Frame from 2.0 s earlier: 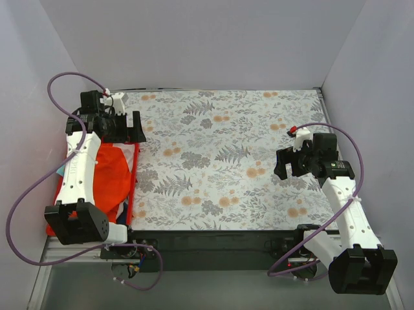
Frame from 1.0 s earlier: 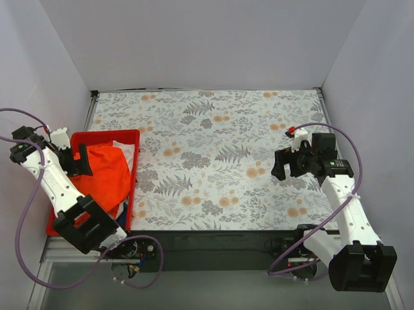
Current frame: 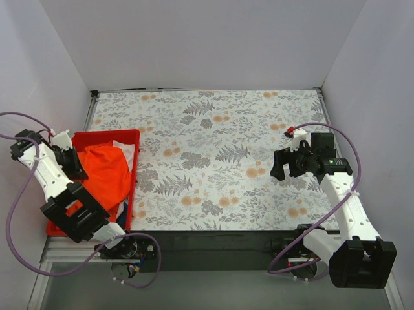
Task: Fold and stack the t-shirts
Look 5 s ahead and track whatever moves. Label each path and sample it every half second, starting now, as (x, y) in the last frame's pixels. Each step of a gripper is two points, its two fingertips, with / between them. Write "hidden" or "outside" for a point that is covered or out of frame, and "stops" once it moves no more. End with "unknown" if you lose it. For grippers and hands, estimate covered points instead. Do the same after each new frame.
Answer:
orange t-shirt: (99, 183) (100, 161) (208, 102) (222, 130) (214, 175) (214, 176) (214, 176) (214, 176) (214, 176) (217, 175) (222, 172)
robot's left gripper: (87, 177)/(88, 176) (117, 110)/(118, 110) (209, 52)/(210, 53) (178, 110)/(180, 111) (163, 151)/(179, 155) (177, 142)/(190, 146) (194, 128)/(206, 133) stops
robot's right gripper: (271, 172)/(289, 166) (272, 170)/(290, 163) (279, 167)/(298, 163) (285, 163)/(304, 159) (283, 172)/(297, 167) (268, 182)/(276, 179) (263, 185)/(270, 184) (263, 184)/(273, 184) (260, 185)/(265, 188) (271, 171)/(271, 171) (271, 158)/(271, 158)

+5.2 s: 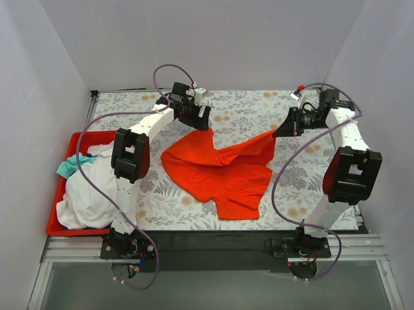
orange t-shirt: (224, 171) (238, 164) (236, 166) (238, 169) (240, 172) (242, 175) (242, 175) (241, 180) (240, 182) (239, 183) (242, 179)
robot's left gripper: (194, 124)/(209, 130) (194, 121)/(208, 126) (200, 129)/(203, 130) (179, 140)/(181, 141) (177, 175)/(179, 184) (188, 131)/(193, 141) (186, 156)/(189, 159) (180, 175)/(180, 177) (171, 191)/(170, 203) (171, 183)/(171, 196) (175, 179)/(173, 195)
robot's right gripper: (273, 135)/(273, 135) (278, 115)/(278, 115) (283, 130)/(283, 130) (297, 152)/(297, 152) (302, 157)/(302, 157) (300, 159)/(300, 159) (300, 159)/(300, 159) (301, 159)/(301, 159) (300, 162)/(300, 162) stops

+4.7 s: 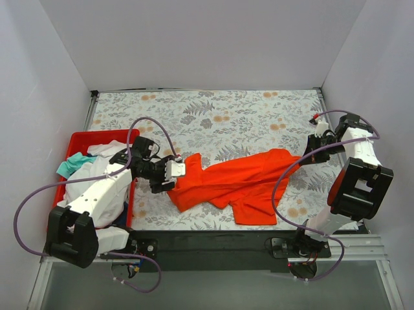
orange t-shirt: (239, 183) (244, 176) (249, 170) (257, 157) (254, 143) (252, 128) (250, 121) (247, 124) (245, 127) (242, 132) (238, 143)
robot's left gripper: (172, 174)/(172, 190) (175, 183)/(173, 195) (175, 174)/(175, 175) (171, 102)/(173, 103) (158, 72)/(160, 73) (137, 63)/(139, 65) (157, 59)/(159, 60) (167, 15)/(169, 16) (172, 110)/(173, 112) (172, 149)/(173, 150) (164, 174)/(165, 184)
robot's right gripper: (300, 164)/(300, 164) (299, 164)/(299, 164) (301, 152)/(301, 152) (332, 87)/(332, 87) (372, 57)/(372, 57) (395, 49)/(395, 49) (365, 45)/(365, 45) (370, 14)/(370, 14) (323, 107)/(323, 107) (307, 165)/(307, 165) (299, 206)/(306, 198)

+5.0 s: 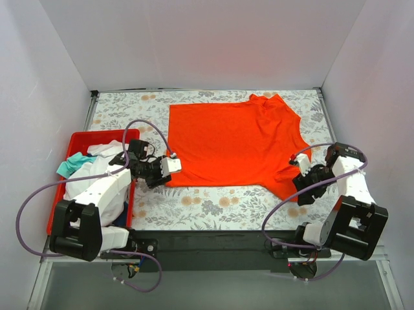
orange t-shirt: (238, 144) (238, 146) (238, 149) (238, 159) stops
robot's left gripper: (164, 173)/(166, 183) (176, 161)/(179, 169) (172, 168)/(176, 174) (167, 177)/(171, 183) (176, 132)/(183, 136) (172, 113)/(183, 117) (169, 115)/(180, 118) (170, 116)/(180, 119) (168, 109)/(177, 113) (170, 113)/(177, 117) (174, 114)/(175, 115)
robot's right gripper: (299, 203)/(306, 196) (294, 180)/(297, 177) (299, 179)/(301, 178) (297, 179)/(299, 178) (294, 128)/(297, 127) (286, 115)/(295, 113) (279, 114)/(287, 112) (281, 114)/(283, 113) (281, 113)/(282, 112) (280, 110)/(280, 110) (280, 110)/(280, 110)

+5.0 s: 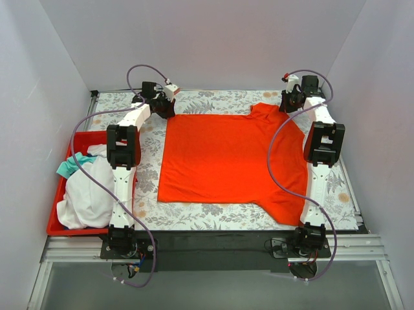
robot's left gripper: (174, 115)/(175, 115) (172, 113)/(173, 114) (170, 115)/(170, 116) (166, 120)/(167, 121) (166, 134)/(167, 135) (166, 140)/(167, 141) (169, 149)/(169, 150) (182, 123)/(186, 131) (235, 129)/(245, 135) (242, 125)/(254, 129) (250, 125)/(256, 127)
robot's right gripper: (280, 110)/(280, 110) (283, 104)/(283, 104) (290, 106)/(290, 106) (293, 115)/(293, 115) (292, 130)/(292, 130) (294, 130)/(294, 130) (294, 137)/(294, 137) (296, 127)/(305, 122) (284, 125)/(291, 124) (280, 123)/(288, 123) (278, 122)/(284, 122)

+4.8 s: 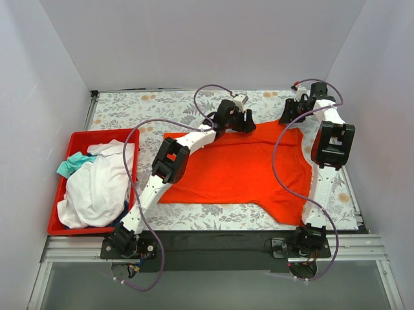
robot's left gripper: (247, 125)/(256, 128) (253, 126)/(255, 126) (252, 132)/(253, 132) (254, 136)/(254, 137) (252, 148)/(252, 149) (253, 151)/(253, 152) (241, 146)/(244, 154) (191, 120)/(198, 124) (179, 126)/(188, 129) (173, 138)/(181, 140) (176, 130)/(184, 131)
robot's right gripper: (279, 122)/(285, 122) (279, 122)/(279, 122) (280, 118)/(280, 118) (285, 133)/(285, 133) (284, 145)/(284, 145) (286, 150)/(286, 150) (294, 140)/(302, 139) (295, 128)/(301, 129) (290, 129)/(295, 130) (294, 136)/(294, 136) (297, 129)/(301, 129)

